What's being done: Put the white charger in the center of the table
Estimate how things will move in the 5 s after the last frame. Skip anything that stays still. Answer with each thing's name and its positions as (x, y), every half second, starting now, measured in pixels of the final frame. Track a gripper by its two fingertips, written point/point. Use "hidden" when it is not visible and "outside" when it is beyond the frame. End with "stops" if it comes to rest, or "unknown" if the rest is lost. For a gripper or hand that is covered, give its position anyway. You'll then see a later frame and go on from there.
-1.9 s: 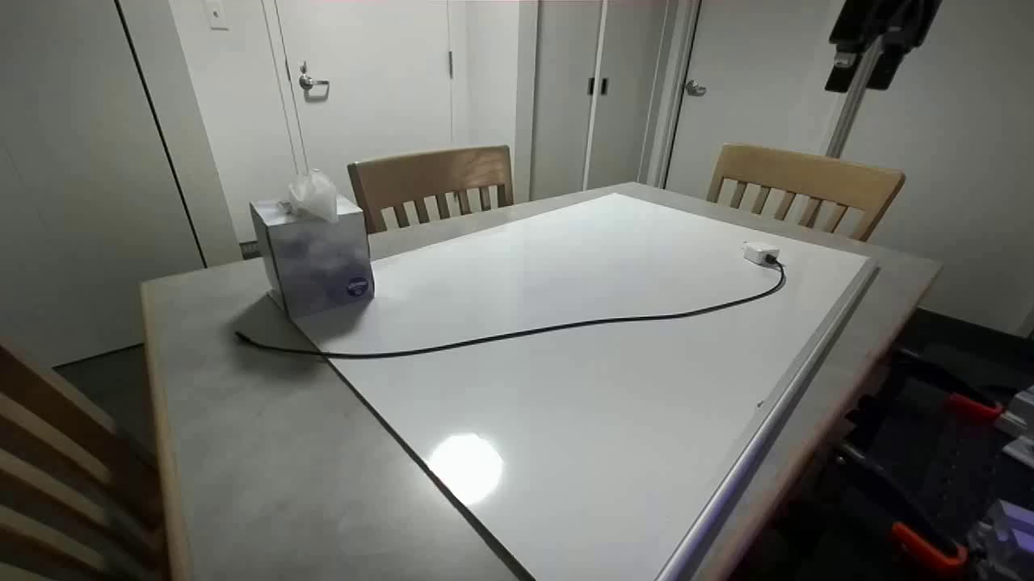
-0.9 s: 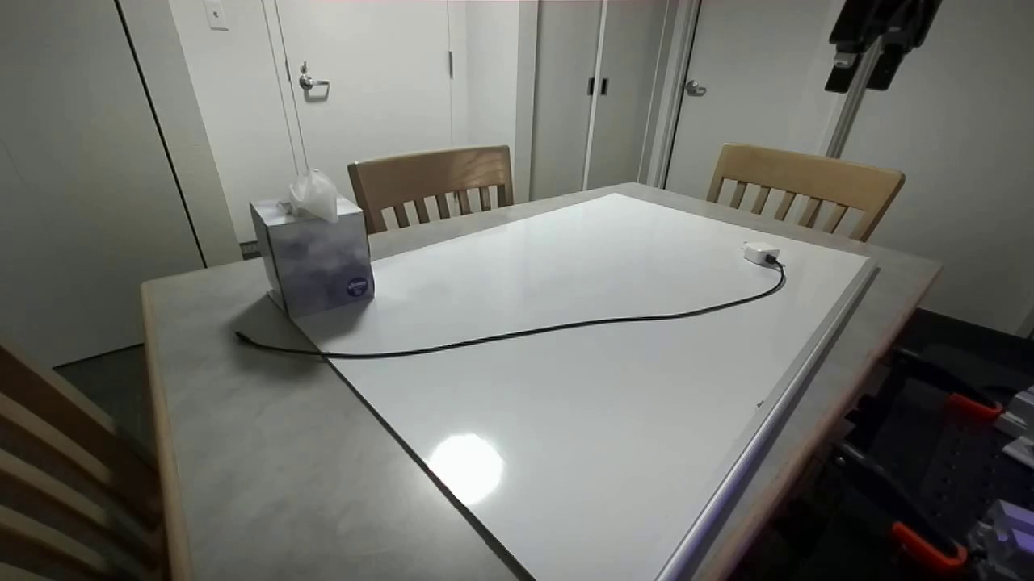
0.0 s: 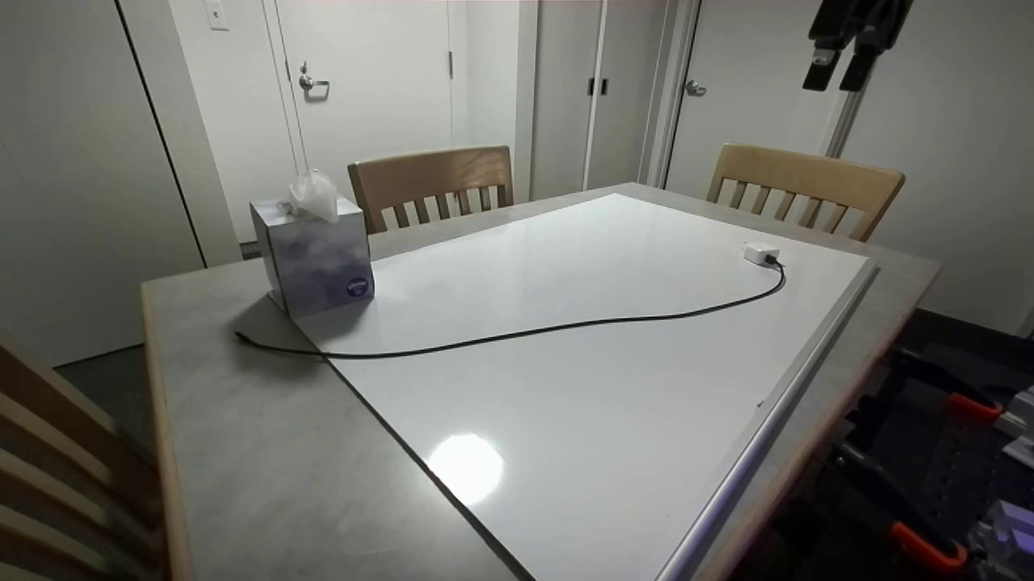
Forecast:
gripper: (845, 88)/(815, 88) (776, 98)/(760, 96) (724, 113)/(718, 115) (710, 108)/(705, 111) (639, 112)/(640, 119) (610, 120)/(613, 128) (574, 115)/(576, 123) (504, 118)/(510, 124) (468, 122)/(479, 125) (466, 126)/(462, 122) (438, 140)/(422, 135)

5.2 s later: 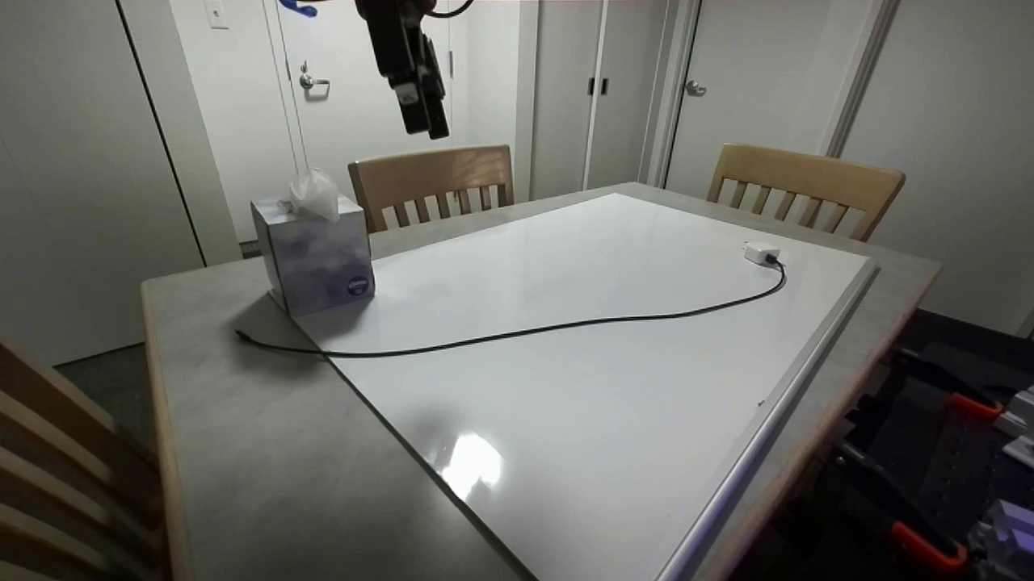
gripper: (438, 139)/(421, 134) (431, 143)/(407, 151) (392, 159)/(371, 191) (357, 185)/(317, 217) (331, 205)/(285, 234) (330, 207)/(285, 237) (328, 227)/(282, 260) (326, 255)/(281, 292) (295, 285)/(242, 323) (291, 317)/(238, 361) (304, 313)/(262, 359)

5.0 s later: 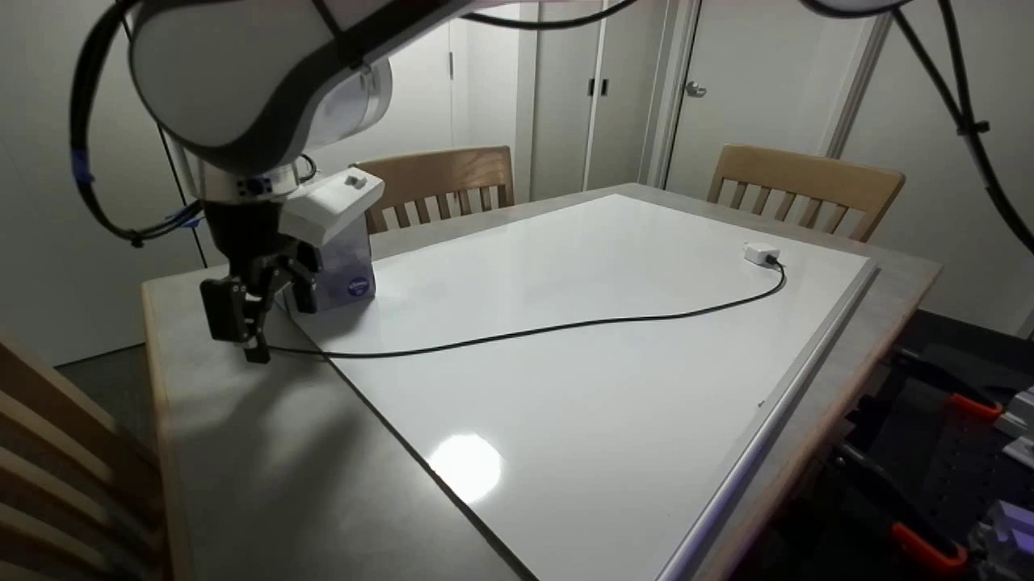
black charger cable: (517, 334) (517, 334) (517, 334) (517, 334) (513, 334) (510, 334) (507, 334) (509, 337) (526, 341) (535, 342) (544, 343)
gripper: (304, 313)/(262, 359) (296, 318)/(255, 364) (290, 324)/(255, 365) (285, 328)/(256, 362) (273, 337)/(260, 354) (271, 339)/(256, 356) (253, 353)/(251, 355) (252, 358)/(251, 360) (278, 338)/(277, 339) (302, 311)/(300, 312) (317, 313)/(315, 314)

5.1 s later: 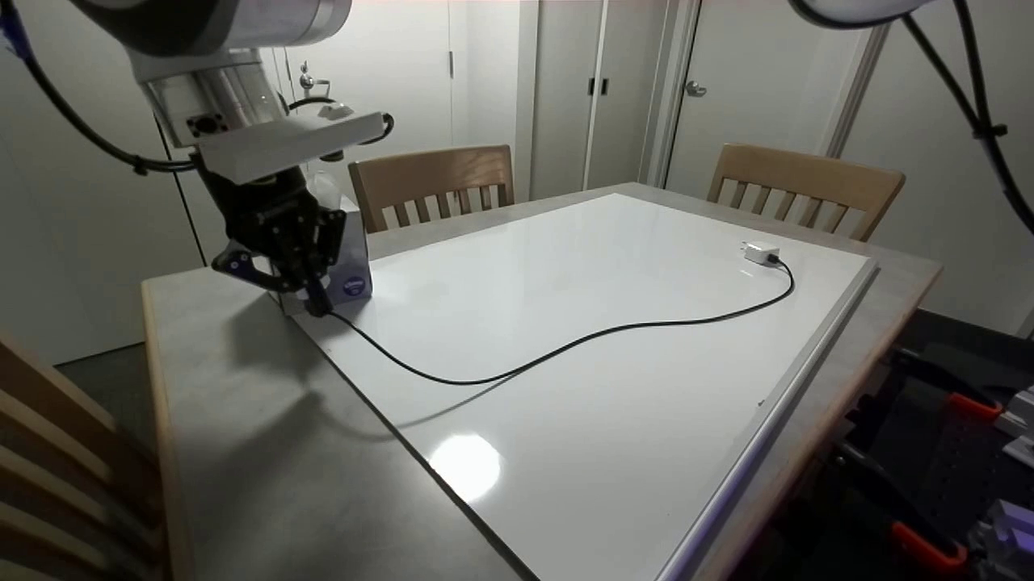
black charger cable: (546, 344) (550, 346) (553, 352) (560, 373) (567, 392) (579, 389) (591, 386) (601, 379) (610, 367) (626, 352) (639, 345)
gripper: (322, 313)/(320, 314) (327, 312)/(325, 313) (338, 319)/(336, 321) (376, 354)/(374, 356) (395, 367)/(393, 368) (418, 358)/(416, 359) (473, 342)/(472, 343) (498, 336)/(496, 336) (518, 312)/(517, 312) (575, 285)/(574, 285) (597, 284)/(596, 285)

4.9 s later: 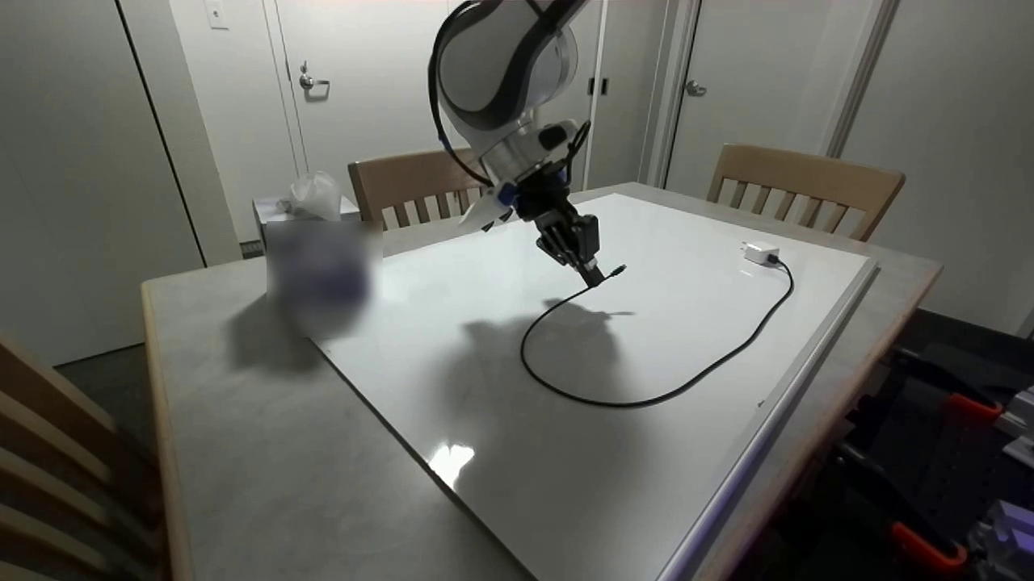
black charger cable: (638, 347) (643, 334) (647, 323) (651, 321) (656, 321) stops
gripper: (597, 284)/(596, 284) (601, 277)/(600, 277) (613, 261)/(613, 260) (627, 265)/(627, 265) (651, 248)/(656, 247) (641, 254)/(668, 249) (667, 246)/(687, 238) (662, 242)/(675, 235) (681, 223)/(668, 219) (662, 237)/(644, 229) (679, 247)/(660, 234)

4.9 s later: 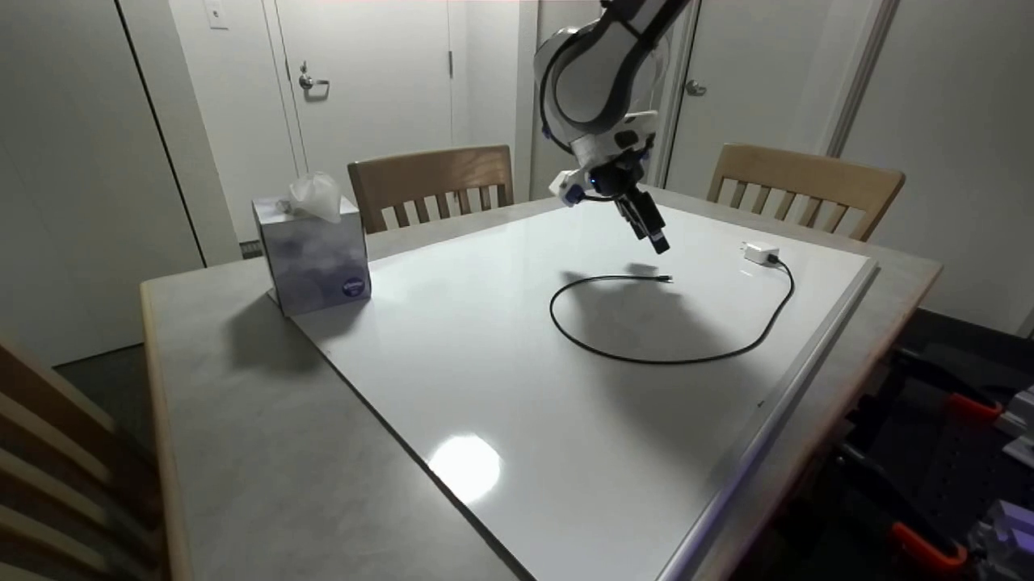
gripper: (662, 251)/(642, 238) (692, 239)/(676, 226) (697, 234)/(696, 215) (713, 226)/(719, 205) (721, 225)/(728, 204) (755, 230)/(771, 210) (763, 231)/(784, 210) (770, 230)/(793, 209) (778, 240)/(800, 215) (781, 245)/(801, 219) (788, 238)/(813, 217)

